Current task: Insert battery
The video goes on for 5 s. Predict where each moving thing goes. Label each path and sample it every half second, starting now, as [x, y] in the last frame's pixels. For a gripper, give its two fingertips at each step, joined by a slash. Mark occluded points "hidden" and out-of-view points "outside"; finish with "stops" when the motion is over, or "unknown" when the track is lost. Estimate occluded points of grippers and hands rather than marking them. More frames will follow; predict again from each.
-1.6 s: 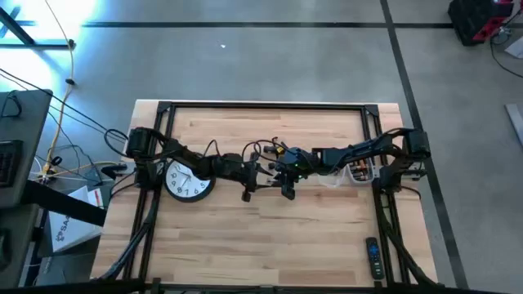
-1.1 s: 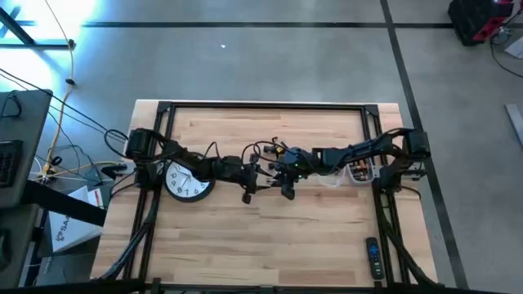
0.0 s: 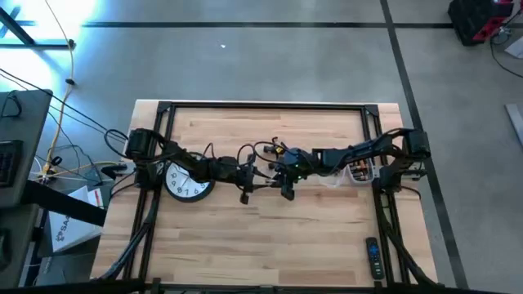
left gripper: [271, 178]/[270, 185] [271, 178]/[270, 185] [271, 178]/[270, 184] [271, 175]/[270, 180] [271, 175]/[270, 180] [275, 167]/[274, 173] stops
right gripper: [266, 180]/[270, 186] [268, 180]/[271, 187] [270, 180]/[273, 187] [320, 172]/[322, 177] [335, 169]/[337, 174] [333, 166]/[335, 171] [331, 165]/[332, 171] [329, 164]/[331, 170] [326, 165]/[329, 172] [328, 163]/[331, 170] [313, 164]/[315, 170]

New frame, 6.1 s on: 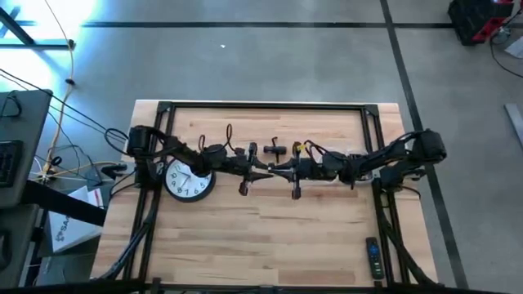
slim white device: [267, 171] [265, 170] [264, 170] [263, 169] [263, 167] [263, 167] [264, 167] [264, 167] [266, 167] [267, 165] [260, 159]
left gripper: [275, 169]/[274, 176] [274, 168]/[273, 175] [273, 167]/[272, 175] [273, 167]/[272, 174] [274, 165]/[273, 172] [274, 165]/[273, 172] [274, 165]/[273, 172] [275, 165]/[274, 171] [275, 164]/[273, 171] [274, 162]/[273, 170] [267, 155]/[268, 163]

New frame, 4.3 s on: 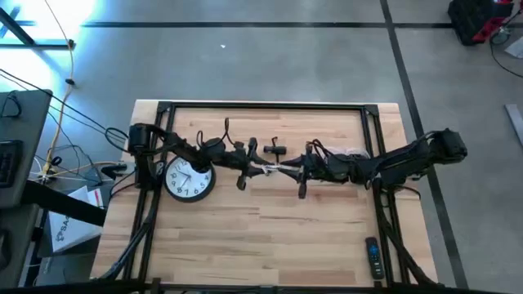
slim white device: [267, 167] [266, 163] [250, 153] [235, 144] [233, 146] [233, 147] [234, 148] [235, 149] hidden hidden hidden
left gripper: [275, 164]/[272, 171] [274, 159]/[274, 167] [257, 149]/[258, 156] [241, 140]/[243, 145] [238, 142]/[241, 147] [238, 143]/[240, 148] [239, 144]/[241, 150] [247, 152]/[248, 158] [266, 169]/[266, 175] [268, 173]/[267, 179] [268, 175]/[267, 180]
right gripper: [279, 163]/[277, 169] [279, 167]/[278, 173] [268, 177]/[270, 183] [258, 187]/[263, 194] [253, 191]/[259, 197] [253, 194]/[258, 198] [253, 193]/[256, 196] [258, 186]/[261, 188] [270, 171]/[271, 174] [269, 175]/[270, 177] [268, 175]/[269, 178]

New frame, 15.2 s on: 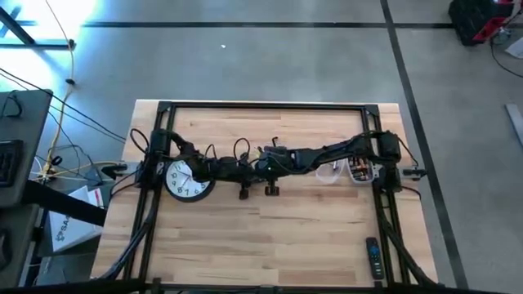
slim white device: hidden hidden hidden hidden [263, 175] [257, 171] [252, 171] stops
left gripper: [268, 175]/[267, 180] [268, 175]/[267, 180] [268, 175]/[267, 180] [267, 175]/[266, 180] [264, 173]/[263, 179] [260, 169]/[259, 175] [259, 170]/[257, 176] stops

